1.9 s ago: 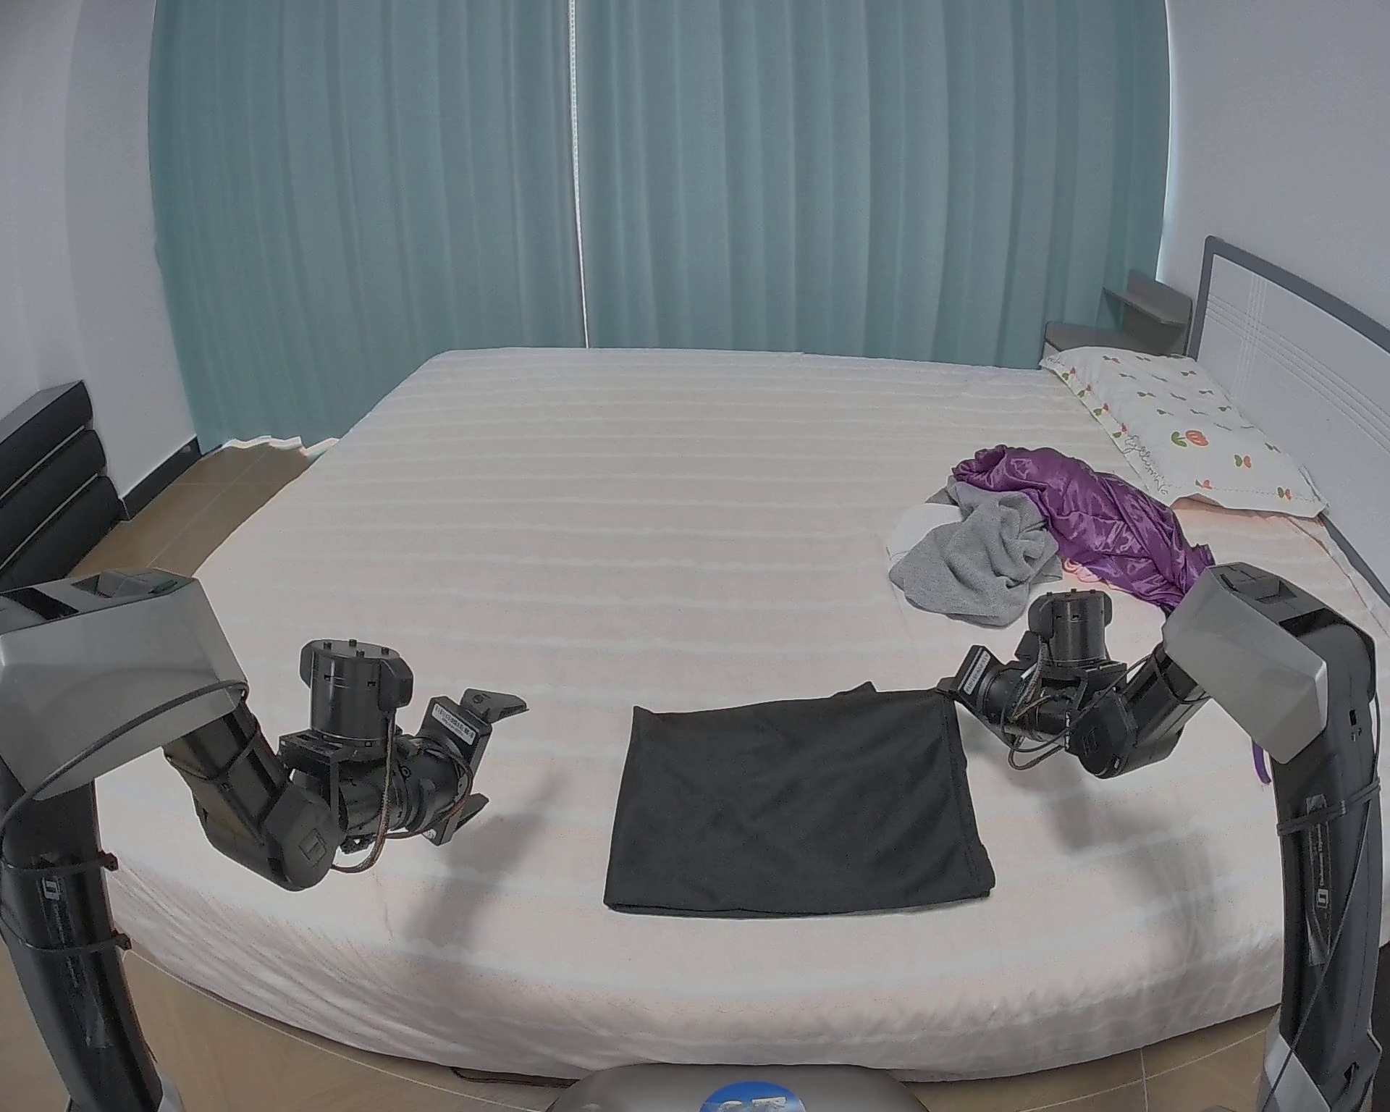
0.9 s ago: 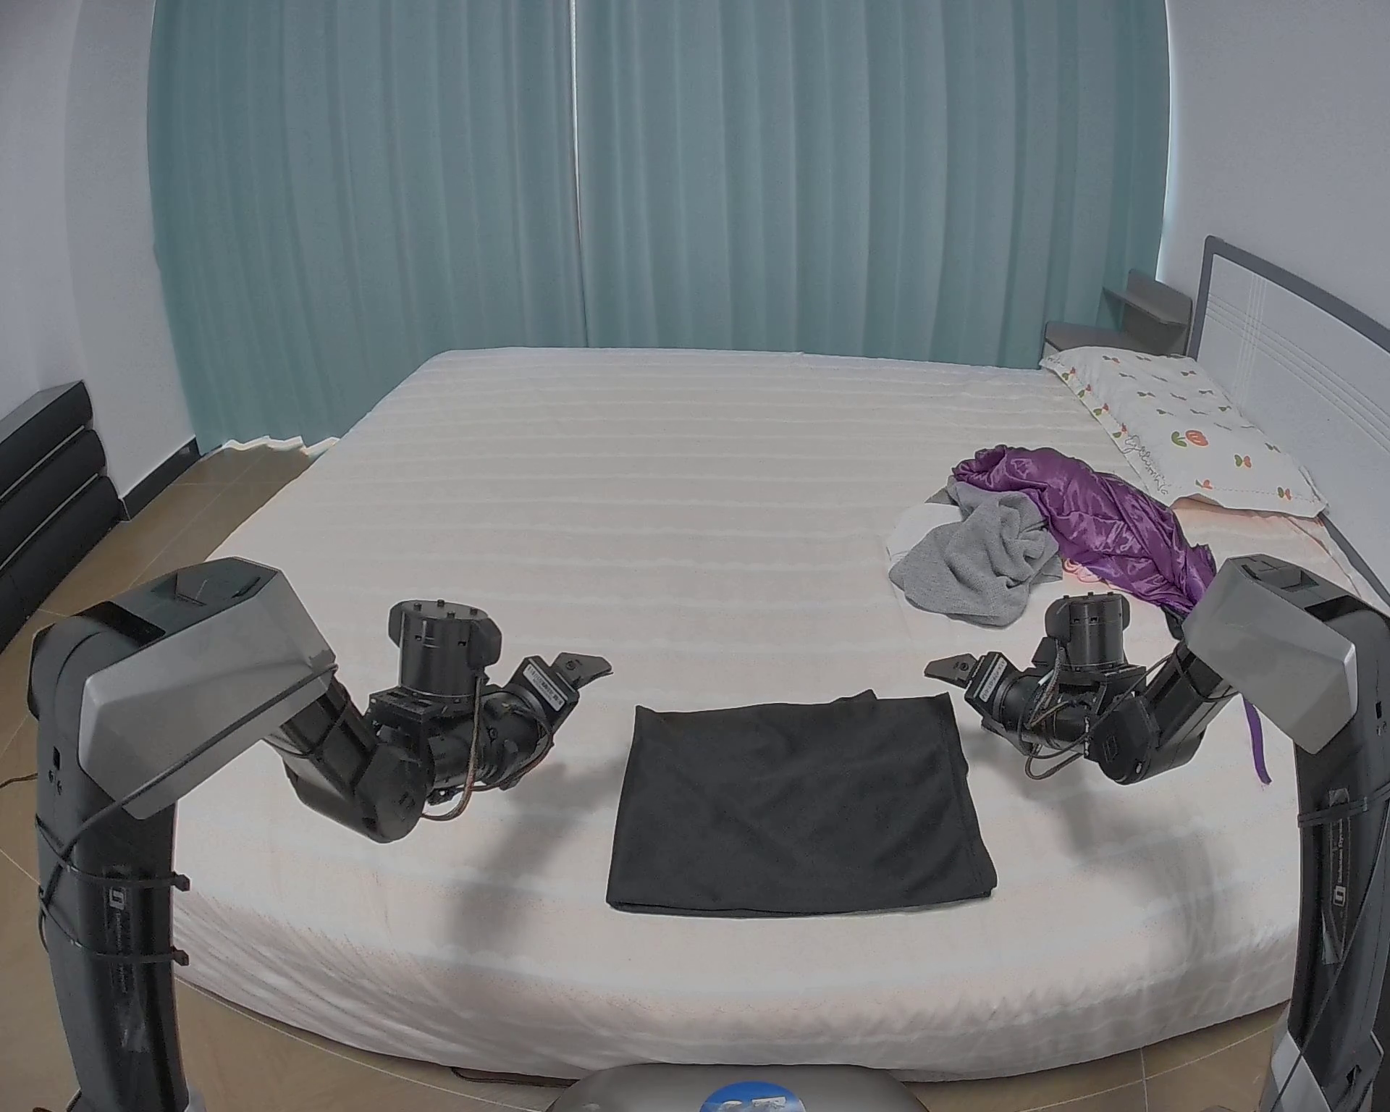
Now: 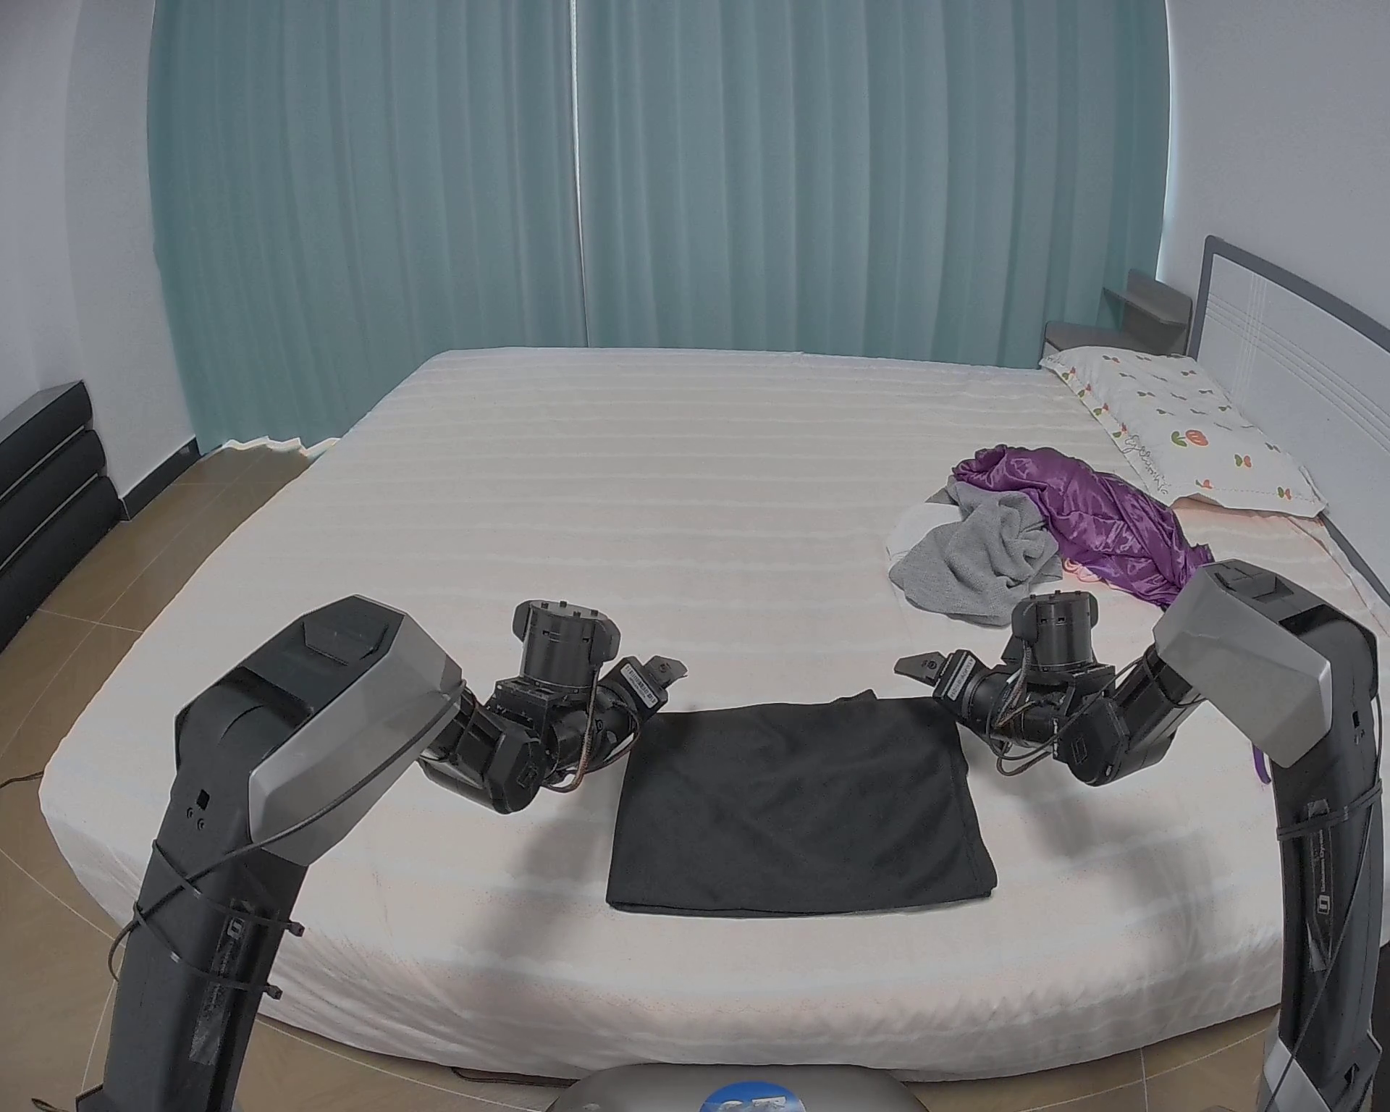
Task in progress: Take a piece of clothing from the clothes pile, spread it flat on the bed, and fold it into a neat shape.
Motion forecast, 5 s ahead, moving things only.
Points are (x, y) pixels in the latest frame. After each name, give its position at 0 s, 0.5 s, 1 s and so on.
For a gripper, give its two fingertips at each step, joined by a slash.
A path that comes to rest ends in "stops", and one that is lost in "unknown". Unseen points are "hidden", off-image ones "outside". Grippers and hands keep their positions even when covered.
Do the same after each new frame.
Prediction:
robot's left gripper: (612, 726)/(676, 668) (630, 700)/(633, 697) (621, 705)/(633, 694) (584, 739)/(647, 678) (527, 812)/(587, 736) (521, 816)/(576, 734) (517, 816)/(572, 734) (520, 812)/(575, 731) (559, 774)/(629, 714) (607, 782)/(683, 735) (627, 775)/(666, 751)
robot's right gripper: (900, 670)/(957, 717) (925, 696)/(929, 699) (933, 693)/(939, 699) (921, 672)/(974, 724) (943, 770)/(999, 822) (933, 808)/(992, 855) (975, 852)/(979, 855) (957, 837)/(1003, 867) (995, 768)/(1040, 830) (1002, 758)/(1043, 823) (1000, 758)/(1041, 824)

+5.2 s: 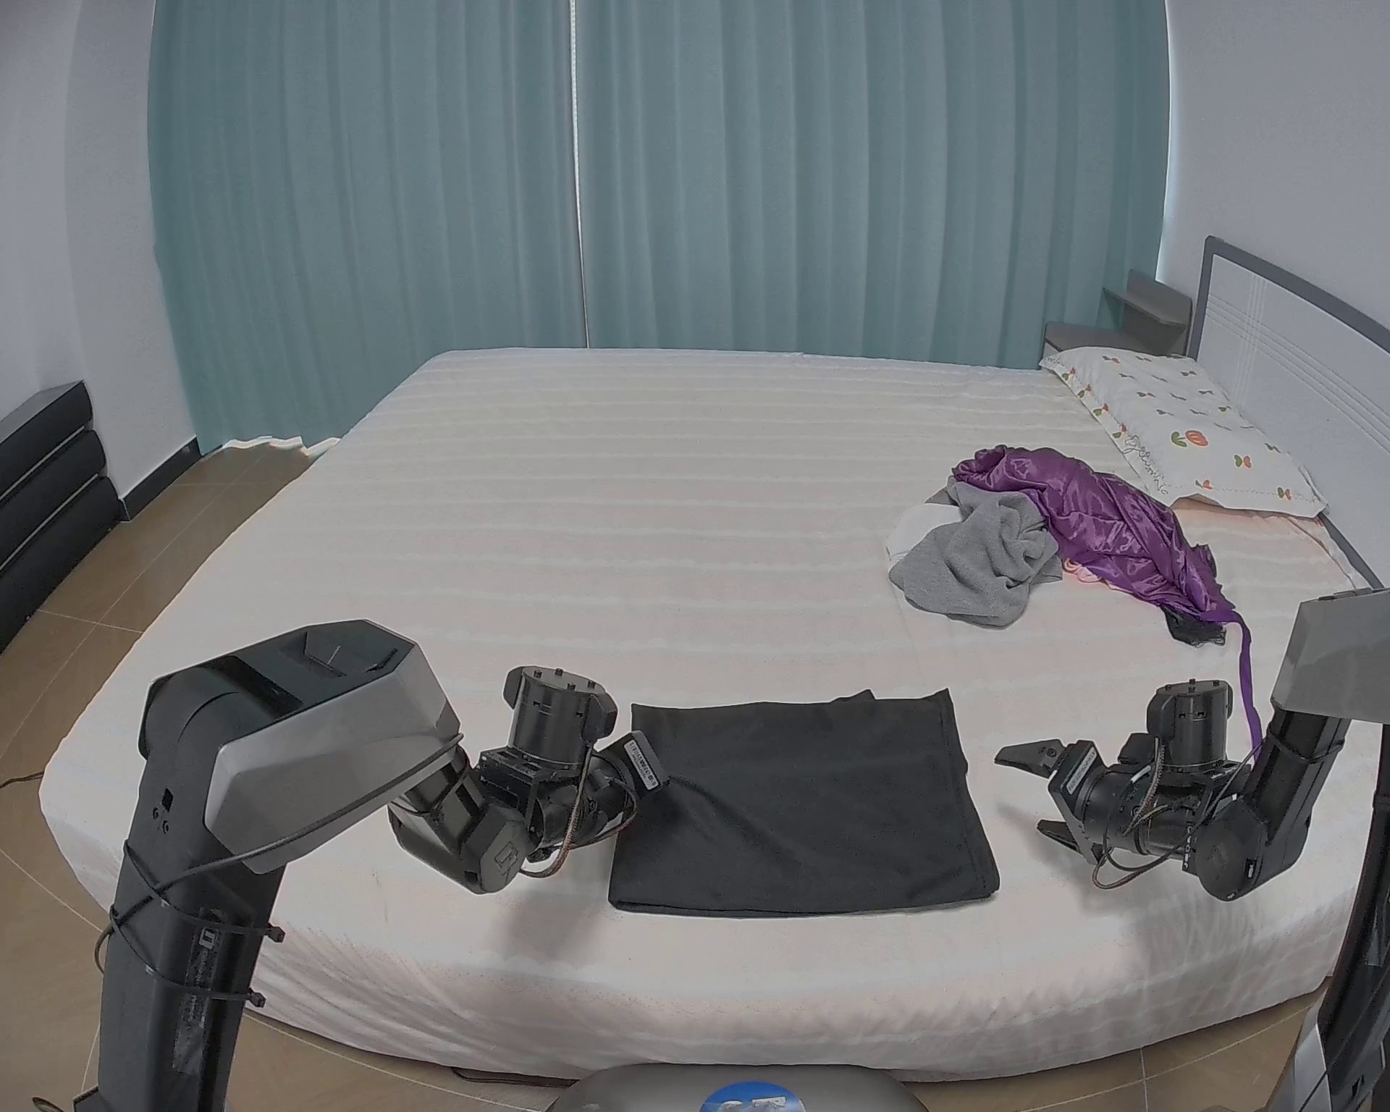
robot's left gripper: (641, 767)/(646, 764) (642, 768)/(646, 765) (641, 769)/(645, 766) (634, 763)/(638, 760) (609, 762)/(613, 759) (599, 754)/(603, 750) (595, 754)/(608, 743) (552, 764)/(620, 704) (430, 636)/(490, 554) (197, 531)/(257, 438) outside/(30, 549)
robot's right gripper: (1001, 758)/(1041, 824) (999, 761)/(1037, 829) (998, 765)/(1036, 833) (1001, 763)/(1039, 831) (1001, 763)/(1039, 831) (1001, 763)/(1039, 832) (998, 765)/(1036, 833) (1005, 751)/(1043, 821) (1095, 638)/(1126, 718) (1259, 635)/(1291, 676) (1315, 840)/(1364, 802)

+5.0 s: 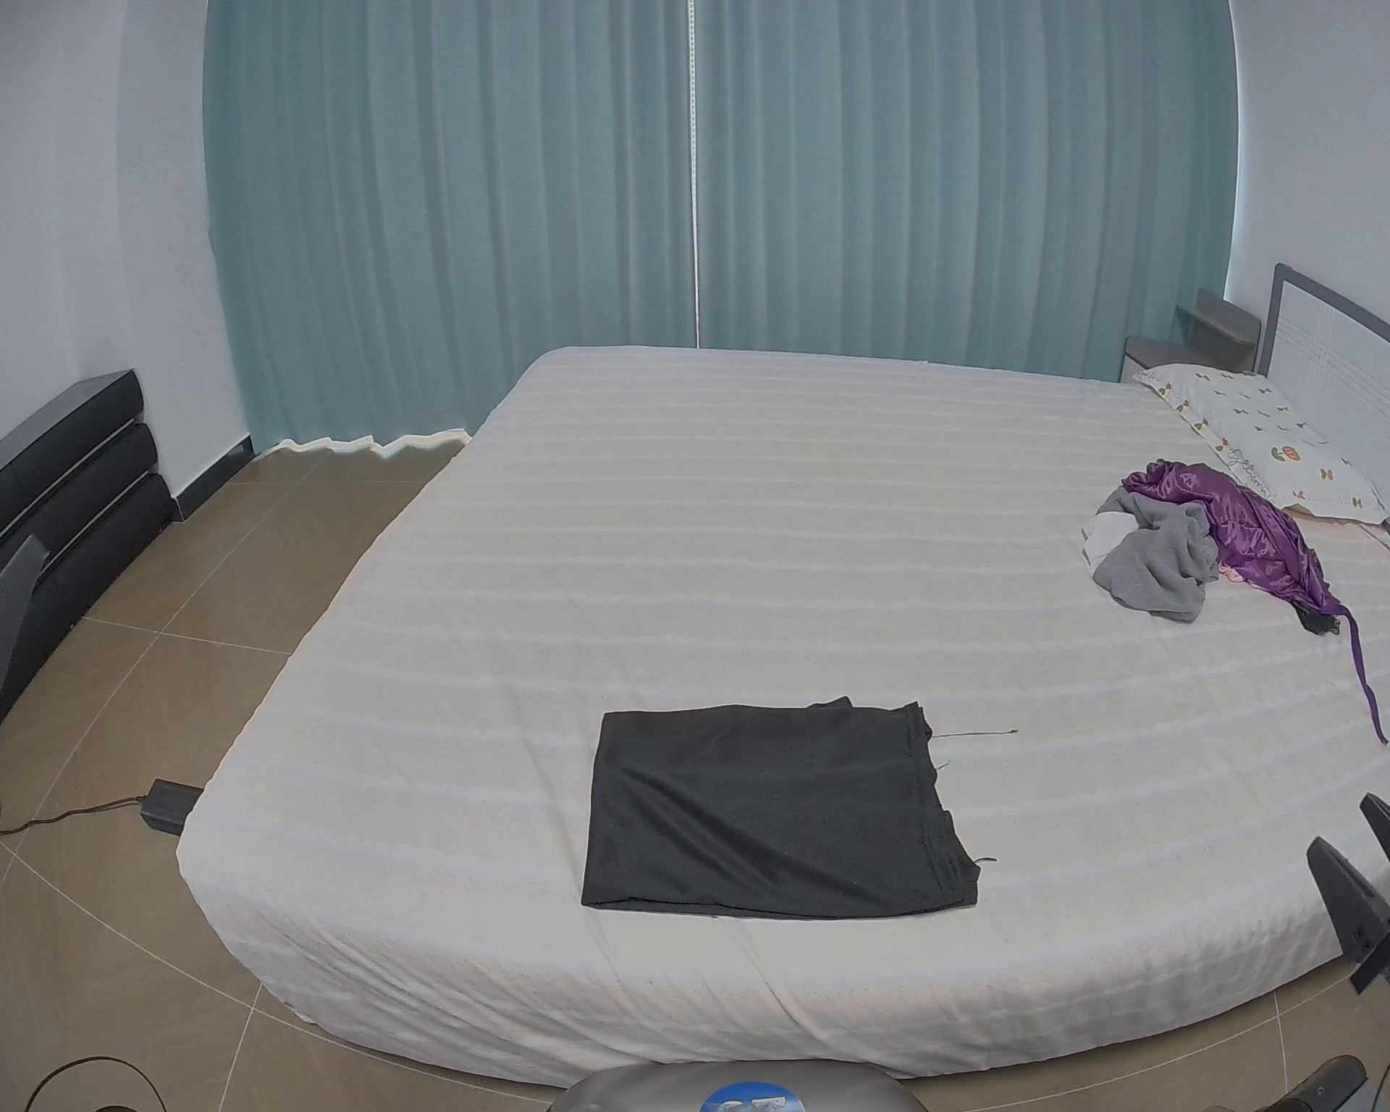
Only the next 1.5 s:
robot's left gripper: outside/(30, 549) outside (32, 900)/(129, 949) (72, 919)/(171, 987)
robot's right gripper: (1315, 840)/(1364, 802) (1380, 862)/outside (1304, 937)/(1377, 890) (1299, 942)/(1373, 895)

